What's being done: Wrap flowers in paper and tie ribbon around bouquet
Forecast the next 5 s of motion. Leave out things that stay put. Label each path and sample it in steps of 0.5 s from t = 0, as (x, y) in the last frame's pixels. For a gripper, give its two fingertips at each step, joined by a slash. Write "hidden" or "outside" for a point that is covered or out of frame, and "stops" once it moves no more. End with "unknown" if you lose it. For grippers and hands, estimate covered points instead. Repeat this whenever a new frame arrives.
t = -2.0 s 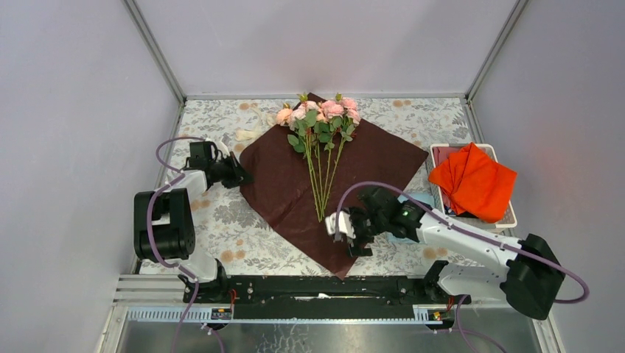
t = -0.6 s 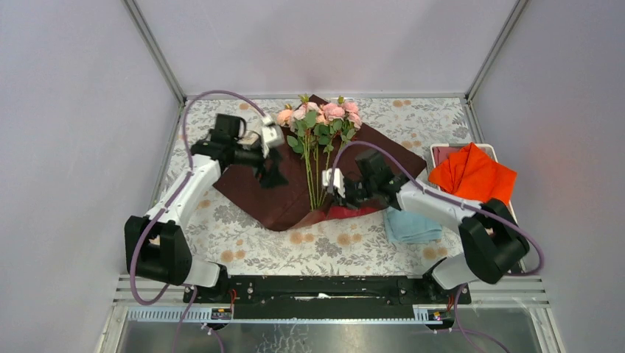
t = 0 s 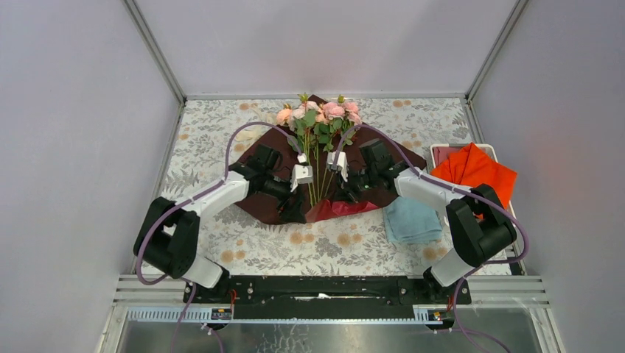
robot's left gripper: (306, 202)/(307, 222) (309, 207)/(309, 207) (303, 197)/(303, 197) (294, 180)/(301, 188) (304, 189)/(307, 196) (295, 210)/(298, 216) (294, 209)/(297, 215) (273, 214)/(276, 222) (288, 185)/(291, 194) (309, 197)/(313, 204) (308, 199)/(312, 206)
robot's right gripper: (331, 200)/(331, 199) (331, 203)/(335, 189) (340, 194)/(348, 186) (351, 196)/(351, 196) (351, 192)/(351, 192) (354, 175)/(359, 175) (343, 208)/(343, 208) (355, 207)/(355, 207) (358, 208)/(358, 208) (372, 211)/(372, 211) (372, 202)/(382, 207)

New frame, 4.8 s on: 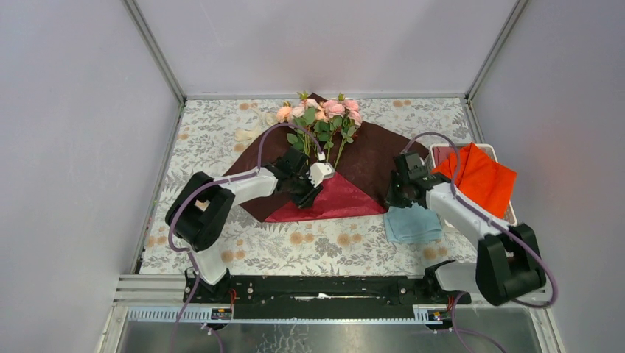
robot's left gripper: (308, 199)/(312, 206) (308, 198)/(313, 205) (340, 190)/(344, 199) (343, 200)/(347, 209) (343, 200)/(347, 208) (343, 200)/(347, 208) (343, 200)/(347, 208) (332, 187)/(338, 198) (303, 174)/(312, 179) (304, 179)/(314, 185) (309, 193)/(312, 195)
robot's right gripper: (384, 202)/(386, 203) (365, 212)/(377, 222) (369, 205)/(376, 213) (372, 202)/(379, 209) (376, 199)/(376, 199) (363, 200)/(369, 203) (359, 197)/(368, 204) (368, 193)/(368, 193) (358, 184)/(358, 184) stops

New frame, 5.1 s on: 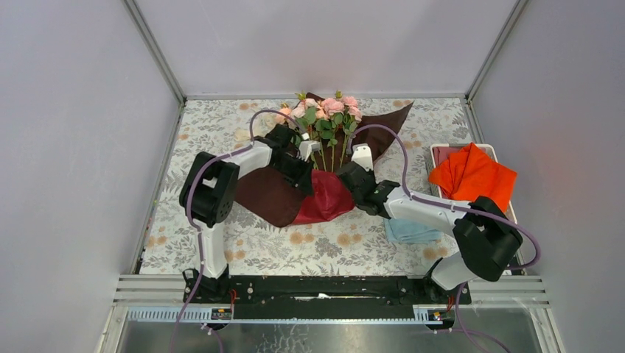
dark red wrapping paper: (315, 166) (316, 169) (318, 166) (319, 163) (326, 163) (327, 163) (322, 161) (309, 161) (299, 162) stops
robot's left gripper: (309, 192)/(313, 194) (303, 200)/(312, 205) (317, 193)/(317, 193) (319, 186)/(319, 186) (319, 188)/(319, 188) (318, 187)/(322, 190) (322, 185)/(323, 185) (321, 186)/(322, 186) (301, 165)/(307, 167) (294, 152)/(303, 144) (316, 157)/(321, 152)
robot's right gripper: (362, 184)/(362, 184) (369, 189)/(369, 189) (371, 192)/(371, 192) (371, 189)/(372, 189) (359, 200)/(376, 206) (363, 200)/(365, 201) (364, 197)/(364, 197) (356, 191)/(356, 191) (343, 198)/(343, 198) stops

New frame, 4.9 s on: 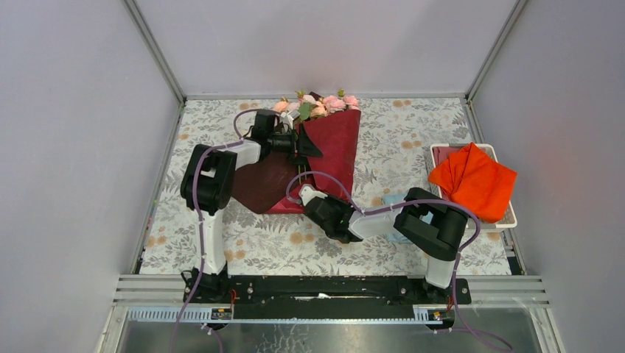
robot's left gripper: (313, 160)/(321, 152) (310, 146)/(310, 146) (298, 166)/(298, 166) (296, 168)/(296, 168) (295, 168)/(295, 168) (294, 169)/(294, 169) (294, 169)/(294, 169) (293, 169)/(295, 169) (246, 153)/(262, 152) (210, 181)/(230, 176) (243, 182)/(253, 177)
robot's right gripper: (341, 199)/(341, 199) (339, 205)/(344, 198) (335, 224)/(340, 211) (318, 197)/(318, 197) (336, 218)/(336, 218) (332, 172)/(332, 172) (353, 174)/(353, 174) (299, 191)/(299, 191) (300, 197)/(300, 197) stops

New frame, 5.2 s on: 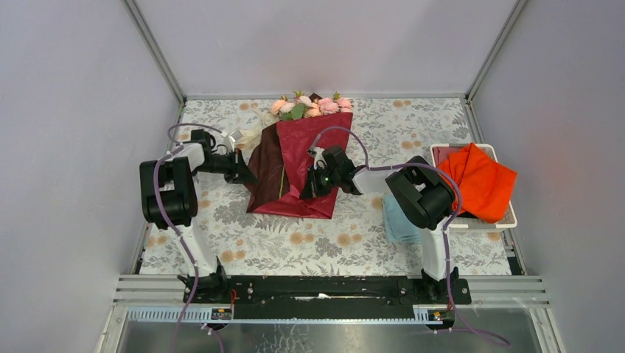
dark red wrapping paper: (300, 166) (315, 164) (316, 164) (317, 164) (320, 164) (322, 165) stops
robot's left gripper: (257, 180)/(257, 180) (298, 159)/(298, 159) (318, 160)/(318, 160) (320, 170)/(320, 170) (338, 167)/(338, 167) (341, 170)/(341, 170) (341, 169)/(341, 169) (338, 158)/(347, 163) (330, 184)/(334, 203) (328, 208)/(325, 231) (328, 213)/(328, 216)
robot's right gripper: (301, 197)/(301, 197) (301, 197)/(301, 197) (304, 199)/(304, 199) (325, 189)/(327, 190) (334, 180)/(335, 181) (345, 187)/(348, 188) (338, 181)/(353, 183) (347, 187)/(347, 187) (350, 186)/(350, 186) (350, 186)/(350, 186) (353, 183)/(356, 185)

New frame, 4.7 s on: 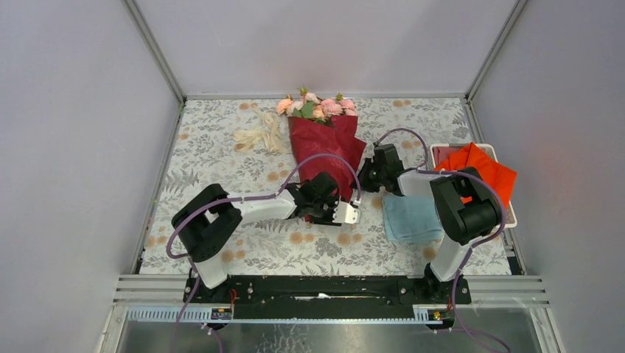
dark red wrapping paper: (325, 164) (327, 164) (326, 164) (325, 164) (328, 168) (330, 171) (332, 173) stops
bunch of pink roses: (316, 137) (316, 137) (316, 137) (317, 137) (321, 139) (325, 142) stops
cream ribbon: (260, 134) (260, 134) (260, 134) (260, 134) hidden hidden hidden hidden (279, 135) (280, 144) (262, 178)
robot's left gripper: (328, 210)/(327, 221) (328, 215)/(328, 215) (328, 215)/(328, 215) (328, 215)/(328, 215) (327, 216)/(326, 223) (279, 141)/(292, 151) (270, 150)/(282, 156) (267, 136)/(278, 141) (274, 145)/(274, 145) (270, 98)/(270, 98) (232, 149)/(232, 149)
robot's right gripper: (352, 185)/(352, 185) (360, 181)/(367, 183) (347, 160)/(362, 164) (335, 153)/(342, 157) (336, 162)/(336, 162) (341, 167)/(341, 167) (344, 171)/(344, 171) stops

